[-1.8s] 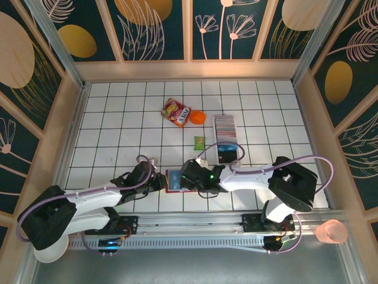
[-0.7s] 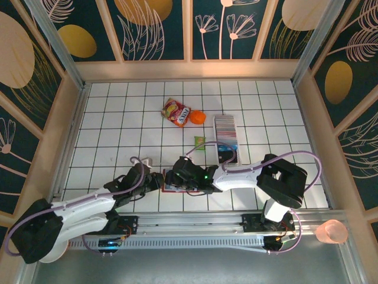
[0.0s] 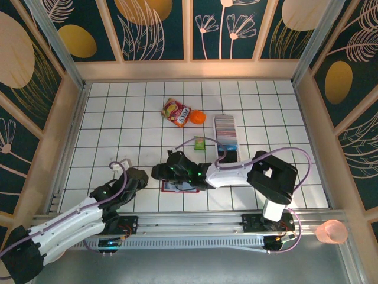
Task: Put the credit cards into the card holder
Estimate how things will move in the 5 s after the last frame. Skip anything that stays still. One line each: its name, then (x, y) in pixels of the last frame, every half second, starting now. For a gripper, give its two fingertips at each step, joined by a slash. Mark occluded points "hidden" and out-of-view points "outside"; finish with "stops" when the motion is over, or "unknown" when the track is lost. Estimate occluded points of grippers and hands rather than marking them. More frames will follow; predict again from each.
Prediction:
robot's left gripper: (139, 176)/(144, 174) (142, 173)/(152, 169) (160, 178)/(169, 176) (162, 178)/(170, 177) (160, 180)/(168, 179) (159, 179)/(166, 178) (159, 180)/(164, 179) (160, 181)/(164, 180) (161, 182)/(163, 181) stops
robot's right gripper: (153, 173)/(161, 175) (177, 127)/(184, 127) (226, 139)/(232, 123) (228, 152)/(228, 136) (224, 150)/(223, 135) (225, 150)/(223, 136) (226, 148)/(224, 139) (226, 146)/(225, 141) (227, 144)/(226, 142) (221, 144)/(221, 144) (204, 149)/(204, 149)

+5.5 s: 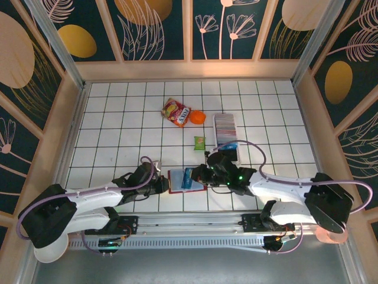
blue credit card: (188, 178) (189, 178) (190, 178) (190, 179) (189, 179) (188, 180) (186, 181) (185, 181) (184, 182) (183, 182) (178, 182)
robot's right gripper: (191, 175)/(191, 175) (193, 175)/(193, 175) (195, 176)/(195, 176) (194, 176)/(194, 176) (194, 177)/(194, 177) (191, 177)/(191, 177) (189, 178)/(189, 178) (188, 178)/(188, 178) (184, 179)/(187, 180) (184, 178)/(189, 179) (179, 177)/(184, 178)

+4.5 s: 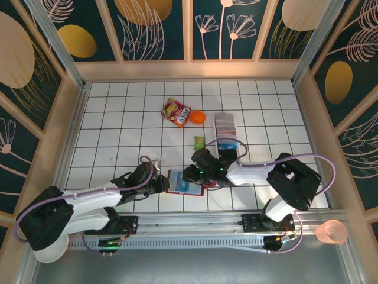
blue credit card: (183, 182) (178, 182) (177, 182) (174, 181) stops
robot's right gripper: (184, 178)/(189, 179) (179, 177)/(184, 178) (180, 179)/(186, 180) (176, 179)/(180, 180) (182, 179)/(190, 181) (191, 185)/(200, 187) (188, 184)/(198, 185) (188, 183)/(197, 184) (183, 181)/(192, 182) (190, 181)/(199, 182) (184, 184)/(193, 185)

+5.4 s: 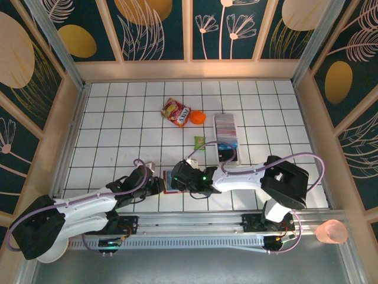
robot's left gripper: (162, 184)/(164, 184) (163, 184)/(163, 184) (163, 184)/(163, 184) (163, 184)/(163, 184) (163, 184)/(163, 184) (163, 184)/(163, 184) (163, 184)/(163, 184) (162, 184)/(163, 184) (161, 183)/(161, 183) (155, 181)/(157, 181) (151, 177)/(159, 175)
robot's right gripper: (176, 183)/(185, 184) (168, 181)/(177, 183) (164, 177)/(173, 179) (188, 183)/(197, 185) (185, 183)/(194, 185) (179, 182)/(188, 184) (174, 180)/(183, 182) (170, 178)/(179, 181) (168, 177)/(176, 179) (160, 172)/(168, 175) (196, 136)/(205, 130)

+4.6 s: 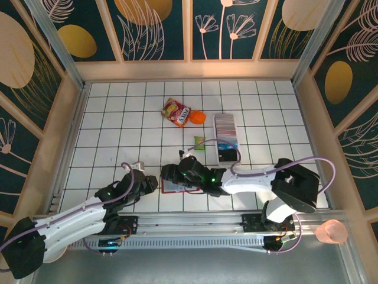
blue credit card: (227, 146) hidden hidden hidden hidden hidden hidden hidden hidden hidden (187, 166)
robot's left gripper: (153, 181)/(156, 180) (151, 177)/(159, 175) (154, 179)/(162, 177) (159, 180)/(164, 179) stops
robot's right gripper: (162, 171)/(170, 173) (200, 138)/(212, 127) (230, 148)/(234, 130) (227, 148)/(228, 131) (227, 147)/(227, 135) (227, 143)/(227, 139) (228, 141)/(228, 140) (230, 139)/(230, 139) (225, 123)/(225, 123) (207, 152)/(207, 152) (186, 168)/(186, 168)

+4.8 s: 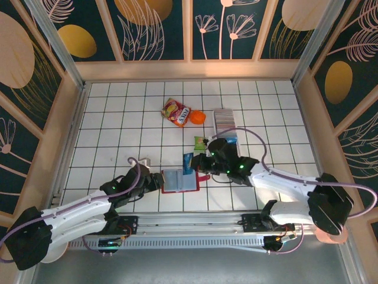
blue credit card: (188, 163) (186, 169) (183, 175) (181, 178) (179, 180) (177, 180) (176, 180) (175, 179) (174, 179) (172, 179) (170, 179)
robot's right gripper: (191, 163)/(191, 163) (186, 175)/(186, 175) (185, 176)/(185, 176) (183, 178)/(183, 178) (182, 180)/(182, 180) (180, 180)/(180, 180) (180, 179)/(180, 179) (174, 178)/(177, 179) (177, 179)/(180, 179) (175, 178)/(179, 178) (171, 175)/(176, 176)

